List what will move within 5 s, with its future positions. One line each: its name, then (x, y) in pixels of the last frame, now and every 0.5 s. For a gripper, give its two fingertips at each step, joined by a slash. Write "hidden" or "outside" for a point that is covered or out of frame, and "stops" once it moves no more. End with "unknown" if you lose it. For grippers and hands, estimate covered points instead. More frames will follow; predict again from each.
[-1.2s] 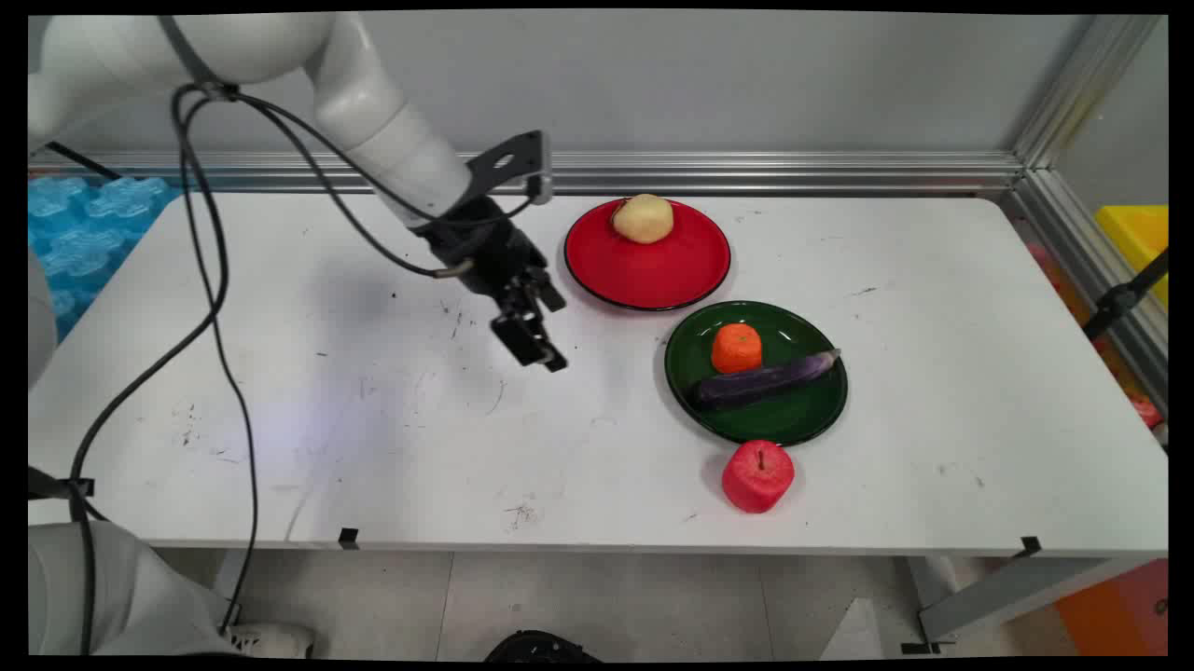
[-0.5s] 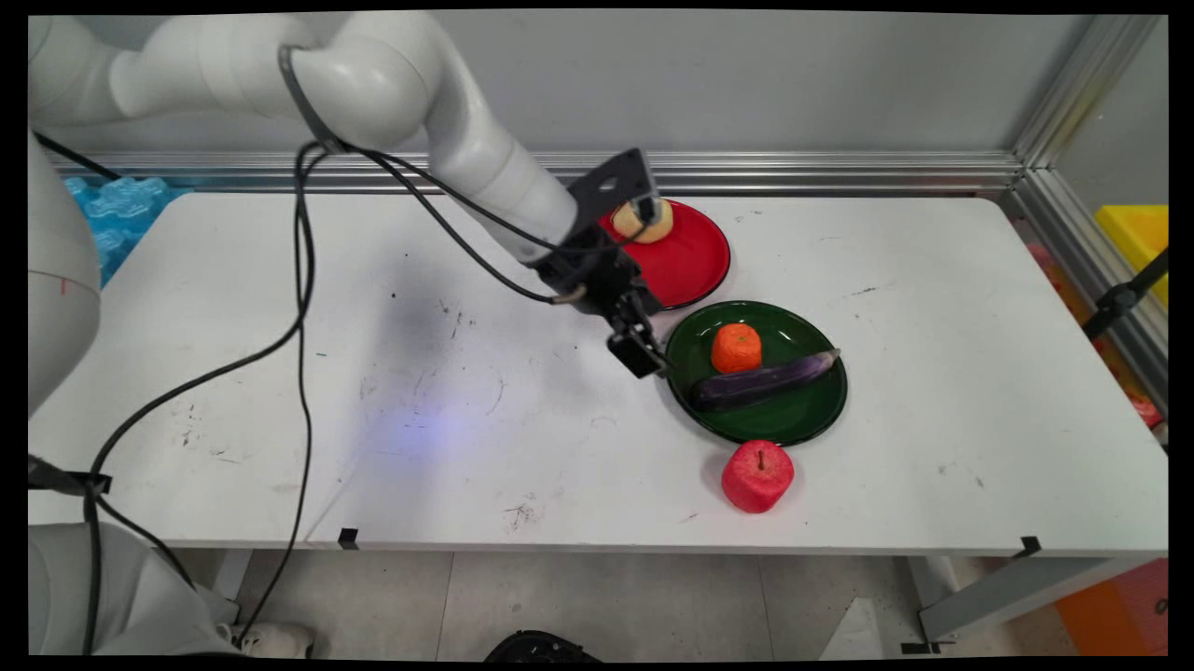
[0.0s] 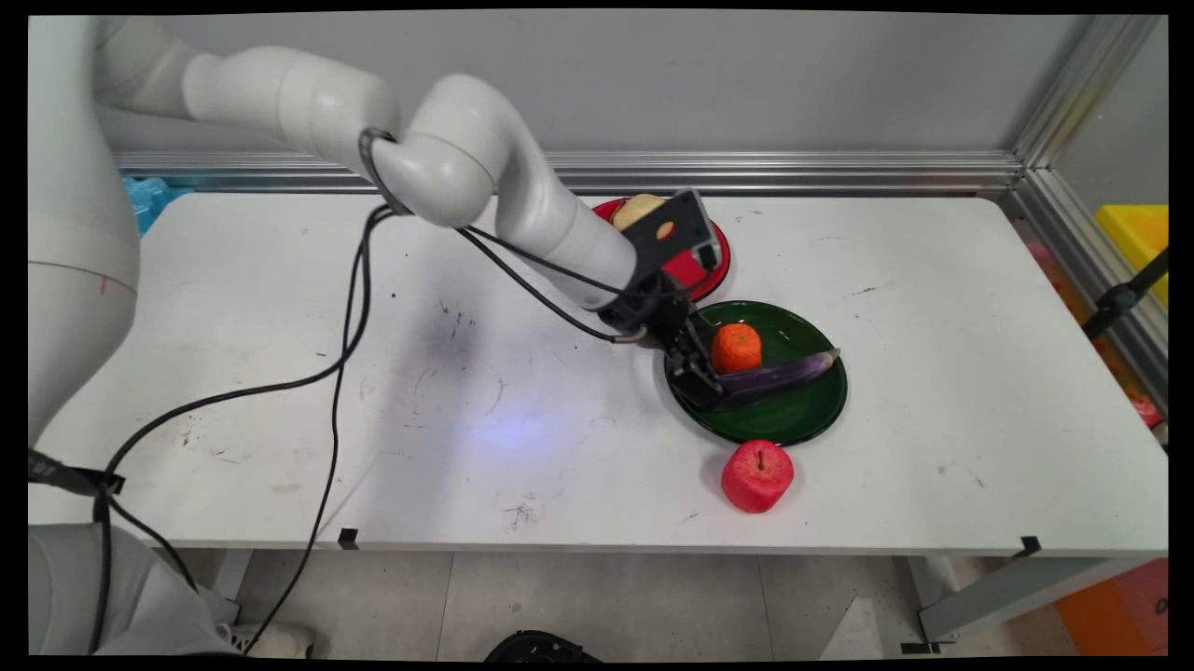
purple eggplant: (763, 380) (763, 380) (763, 380) (773, 372) (785, 362) (766, 342) (710, 344) (651, 347) (591, 350) (570, 346) (563, 339)
black two-finger gripper: (714, 399)/(714, 341) (736, 409)/(734, 355) (743, 415)/(738, 364) (744, 403)/(740, 361) (744, 388)/(741, 356) (722, 365)/(720, 333) (668, 365)/(667, 333) (612, 366)/(611, 334) (556, 367)/(556, 335) (531, 359)/(535, 330) (527, 357)/(532, 322)

